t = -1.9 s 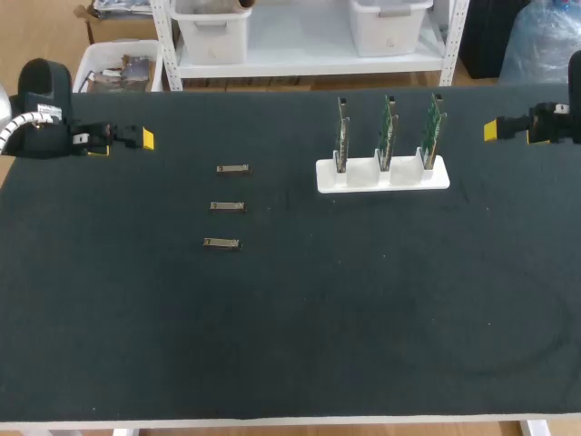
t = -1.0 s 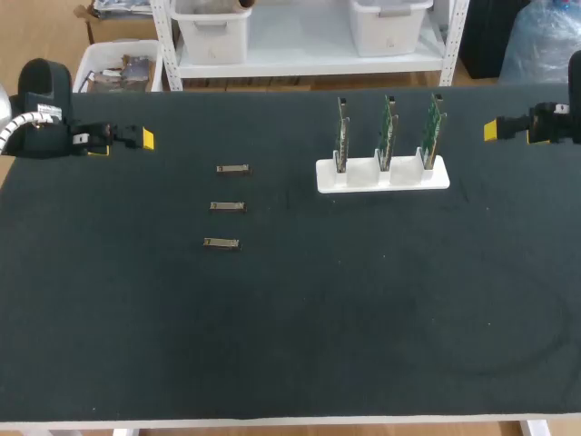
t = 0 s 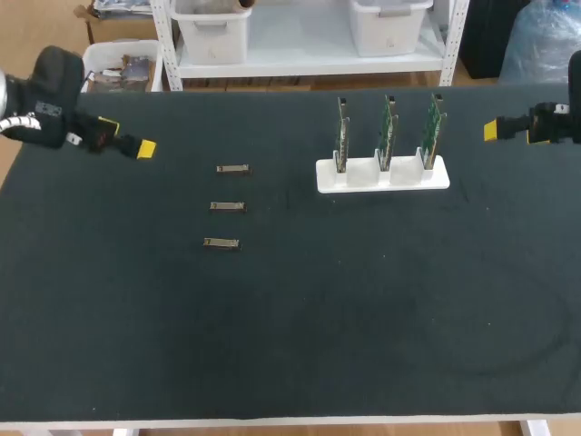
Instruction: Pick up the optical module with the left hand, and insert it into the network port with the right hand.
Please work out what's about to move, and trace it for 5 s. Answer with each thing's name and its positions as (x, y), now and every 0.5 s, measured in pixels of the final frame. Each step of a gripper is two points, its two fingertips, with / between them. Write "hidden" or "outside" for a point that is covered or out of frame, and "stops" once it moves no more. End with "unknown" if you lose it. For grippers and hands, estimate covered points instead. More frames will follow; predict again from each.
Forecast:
robot's left gripper: (116, 131)/(149, 150) (136, 108)/(157, 146) (175, 103)/(182, 145) (196, 114)/(196, 155) (206, 124)/(204, 162) (217, 129)/(215, 169) (216, 147)/(216, 186) (219, 142)/(217, 181) (224, 143)/(223, 181) (220, 143)/(224, 179) (211, 147)/(215, 181)

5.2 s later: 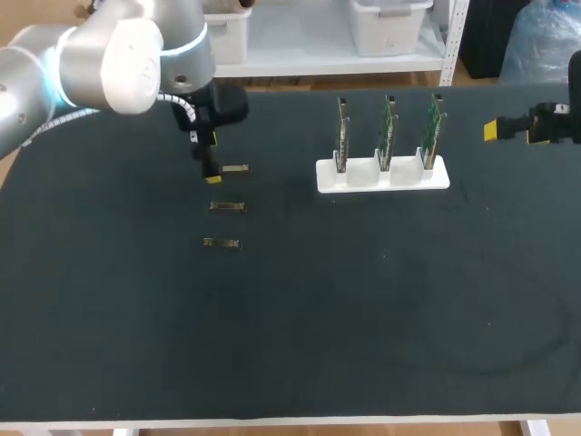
small metal optical module: (233, 169) (233, 169) (233, 169) (233, 168) (232, 165) (232, 156) (226, 120) (215, 84) (208, 73) (201, 62) (196, 53)
robot's left gripper: (212, 145)/(215, 179) (218, 149)/(221, 182) (220, 151)/(222, 185) (219, 156)/(220, 180) (217, 166)/(217, 170) (220, 160)/(221, 164) (215, 126)/(217, 129) (201, 94)/(204, 97) (194, 81)/(197, 84) (190, 71)/(192, 73) (189, 72)/(192, 74)

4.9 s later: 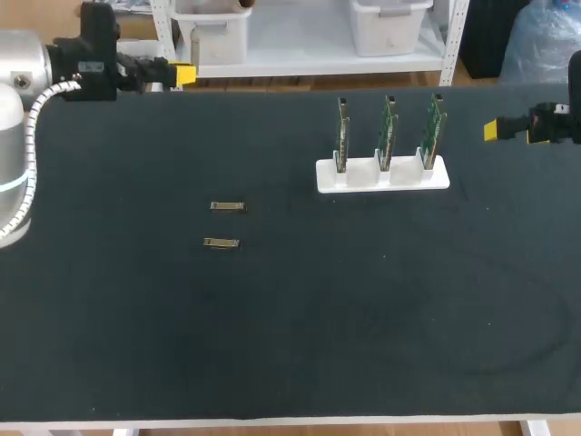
small metal optical module: (195, 53) (197, 53) (214, 46) (245, 38) (270, 31) (297, 25) (329, 30) (345, 34) (345, 30) stops
robot's left gripper: (189, 72)/(192, 74) (194, 72)/(196, 75) (213, 64)/(214, 67) (248, 55)/(249, 59) (267, 49)/(268, 53) (294, 45)/(295, 48) (325, 50)/(326, 53) (343, 54)/(343, 58) (338, 47)/(338, 50) (339, 48)/(340, 51) (334, 44)/(334, 47)

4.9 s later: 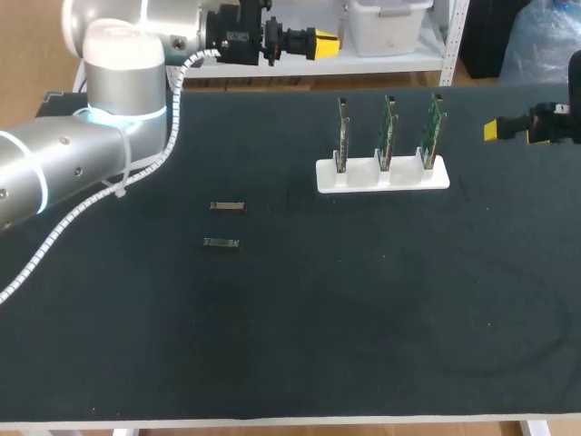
robot's right gripper: (488, 135)/(528, 138) (488, 135)/(528, 138) (488, 135)/(528, 138) (488, 135)/(528, 138) (482, 137)/(521, 136) (493, 116)/(526, 99) (489, 86)/(510, 71) (488, 80)/(498, 70) (494, 67)/(494, 45) (466, 37)/(458, 12) (432, 27)/(423, 1)

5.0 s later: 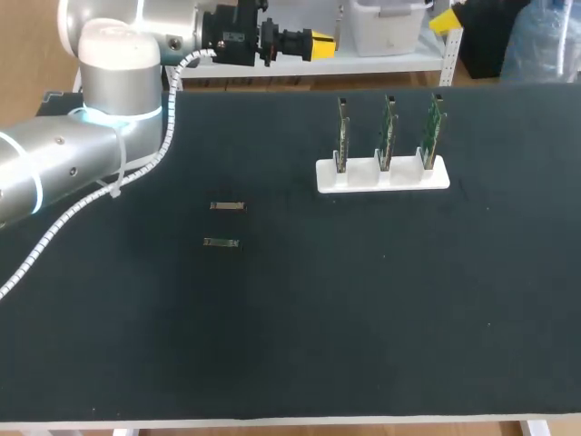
robot's right gripper: (432, 27)/(423, 1) (401, 29)/(390, 2) (368, 31)/(359, 3) (349, 39)/(340, 10) (344, 32)/(338, 2) (341, 31)/(337, 0) (338, 32)/(334, 1) (337, 32)/(333, 2) (335, 22)/(333, 13) stops

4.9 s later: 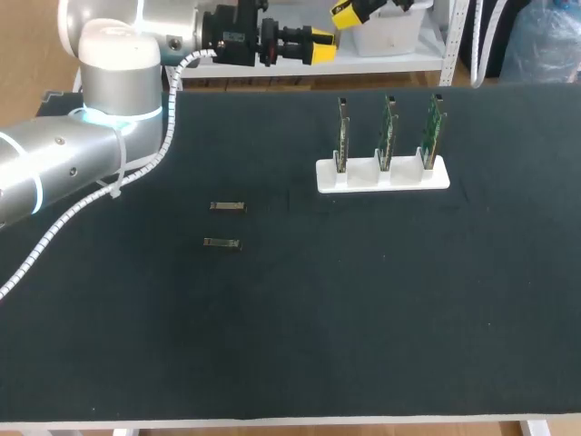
small metal optical module: (338, 27) (340, 28) (343, 28) (343, 28) (342, 28) (343, 29) (346, 35) (350, 44) (355, 54) (352, 61) (350, 68)
robot's left gripper: (333, 43)/(334, 52) (331, 40)/(334, 65) (312, 42)/(316, 73) (296, 63)/(302, 93) (297, 66)/(306, 96) stops
robot's right gripper: (335, 21)/(334, 16) (338, 21)/(337, 16) (340, 22)/(339, 18) (341, 22)/(340, 17) (339, 22)/(338, 17) (340, 23)/(339, 18) (341, 23)/(340, 18) (348, 33)/(347, 29) (352, 47)/(350, 43) (345, 63)/(343, 58) (342, 70)/(340, 65)

